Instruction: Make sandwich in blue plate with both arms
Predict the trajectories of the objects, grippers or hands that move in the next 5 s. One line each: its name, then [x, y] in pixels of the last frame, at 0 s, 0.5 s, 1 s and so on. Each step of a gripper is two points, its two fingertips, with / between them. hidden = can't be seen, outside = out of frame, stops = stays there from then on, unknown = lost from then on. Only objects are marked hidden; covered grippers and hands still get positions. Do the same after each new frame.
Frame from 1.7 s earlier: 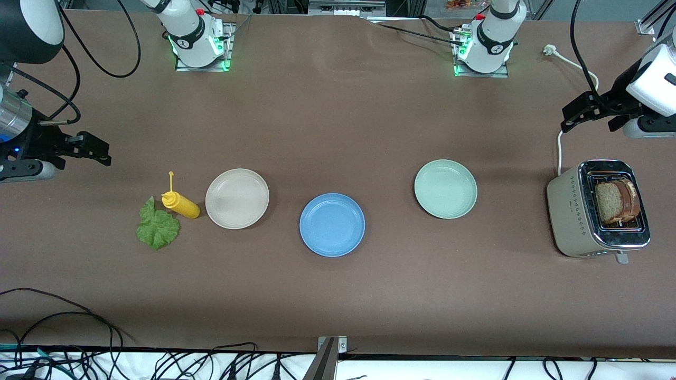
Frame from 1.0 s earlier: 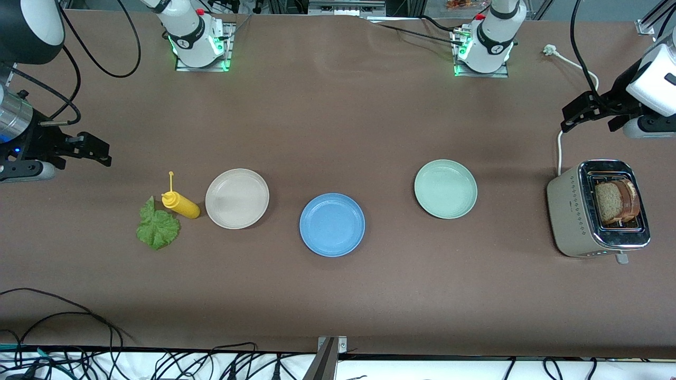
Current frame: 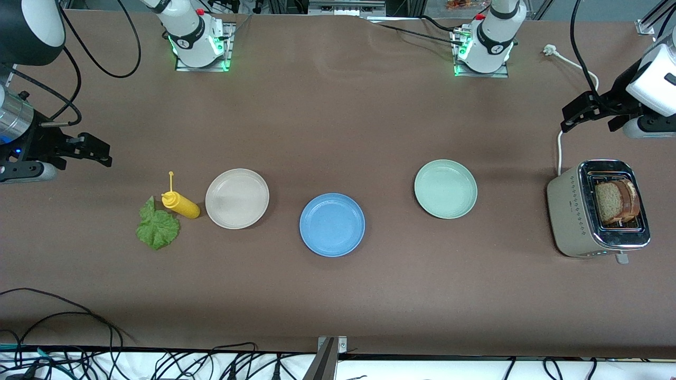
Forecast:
robot's left gripper: [564, 127]/[608, 127] [564, 127]/[608, 127] [567, 128]/[610, 127] [570, 129]/[614, 128] [571, 132]/[614, 130] [579, 139]/[621, 135] [596, 160]/[637, 156] [615, 189]/[655, 186] [600, 221]/[638, 219] [601, 230]/[637, 230] [599, 224]/[623, 224]

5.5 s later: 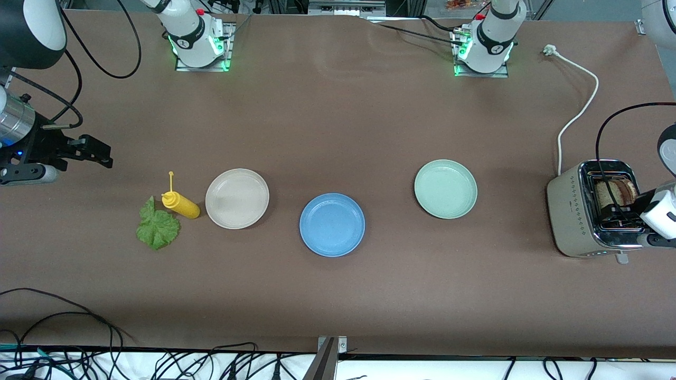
bread slice: [608, 203] [608, 203] [608, 203] [608, 203] [611, 202] [615, 204] [619, 207] [606, 209] [545, 204] [485, 200] [432, 203]
robot's left gripper: [601, 219]/[622, 220] [607, 219]/[628, 221] [601, 211]/[620, 213] [598, 200]/[611, 201] [609, 196]/[613, 196] [627, 200]/[632, 201] [642, 200]/[646, 201] [627, 199]/[631, 200] [570, 198]/[573, 199] [495, 190]/[498, 192] [431, 195]/[434, 196]

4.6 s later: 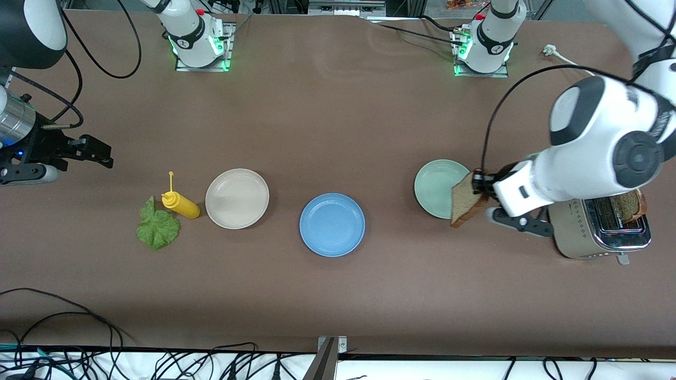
bread slice: [469, 198] [419, 204] [369, 210] [340, 218] [329, 221] [328, 221] [330, 222] stops
robot's left gripper: [476, 189]/[479, 190] [415, 197]/[418, 198] [373, 202]/[376, 202] [339, 211]/[342, 211] [331, 214]/[334, 213] [332, 213]/[334, 213] [327, 216]/[339, 215] [330, 224]/[356, 224] [354, 219]/[384, 221] [398, 208]/[434, 209] [455, 198]/[495, 196]
robot's right gripper: [67, 167]/[108, 164] [67, 167]/[108, 164] [67, 167]/[108, 164] [66, 167]/[108, 165] [64, 170]/[105, 168] [64, 173]/[105, 171] [69, 181]/[108, 180] [66, 187]/[104, 182] [88, 210]/[121, 202] [109, 225]/[139, 219] [119, 232]/[148, 226]

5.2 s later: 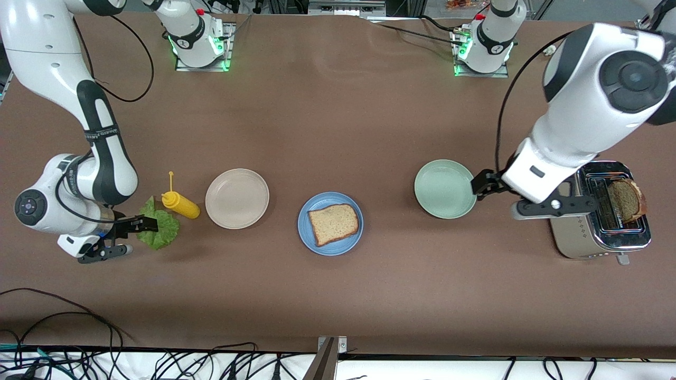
green lettuce leaf: [157, 226] [157, 226] [153, 223] [147, 221] [142, 213] [138, 202] [133, 191] [178, 187] [243, 181] [290, 185] [312, 197]
robot's left gripper: [478, 195]/[519, 193] [523, 184]/[567, 183] [560, 179]/[605, 180] [562, 175]/[607, 175] [555, 159]/[598, 160] [556, 145]/[598, 147] stops
robot's right gripper: [125, 235]/[154, 229] [133, 237]/[160, 231] [144, 236]/[154, 234] [145, 234]/[148, 233] [131, 227]/[133, 226] [115, 213]/[117, 212] [118, 205]/[121, 204] [169, 201]/[171, 201] [234, 194]/[237, 194] [277, 194]/[280, 195] [307, 204]/[310, 204]

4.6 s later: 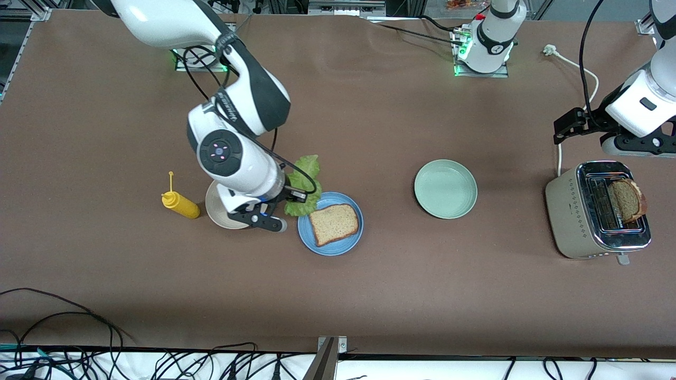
green lettuce leaf: [302, 187] [315, 201] [328, 214] [329, 217] stops
robot's left gripper: [557, 140]/[600, 142] [557, 141]/[600, 143] [558, 142]/[601, 144] [563, 144]/[606, 146] [571, 151]/[614, 152] [585, 160]/[627, 161] [581, 159]/[623, 161] [570, 156]/[613, 160] stops
robot's right gripper: [289, 198]/[291, 198] [312, 206]/[314, 206] [315, 223]/[317, 223] [323, 224]/[325, 225] [310, 227]/[328, 232] [298, 226]/[326, 234] [248, 232]/[280, 233] [199, 226]/[234, 220] [150, 219]/[185, 207] [114, 222]/[141, 198] [113, 229]/[128, 199]

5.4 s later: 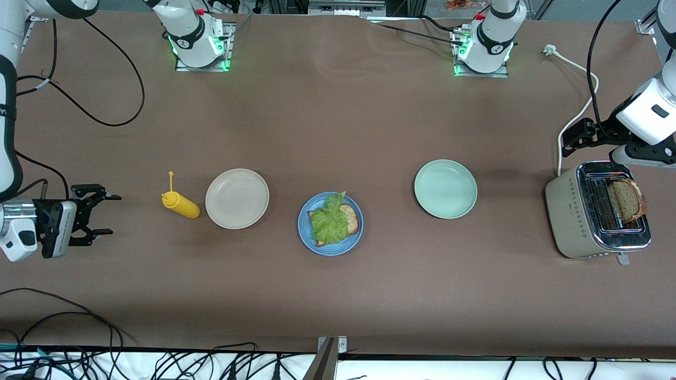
yellow mustard bottle: [181, 205] [181, 205] [181, 205] [181, 205] [181, 205] [182, 205] [185, 205] [183, 203] [183, 203] [190, 216] [196, 230]
robot's right gripper: [111, 229]/[120, 199] [137, 231]/[138, 201] [162, 241]/[162, 212] [158, 240]/[156, 211] [171, 232]/[168, 204] [179, 231]/[176, 203] [186, 230]/[183, 202] [192, 221]/[187, 196] [198, 212]/[196, 200] [197, 222]/[196, 214] [201, 231]/[201, 224]

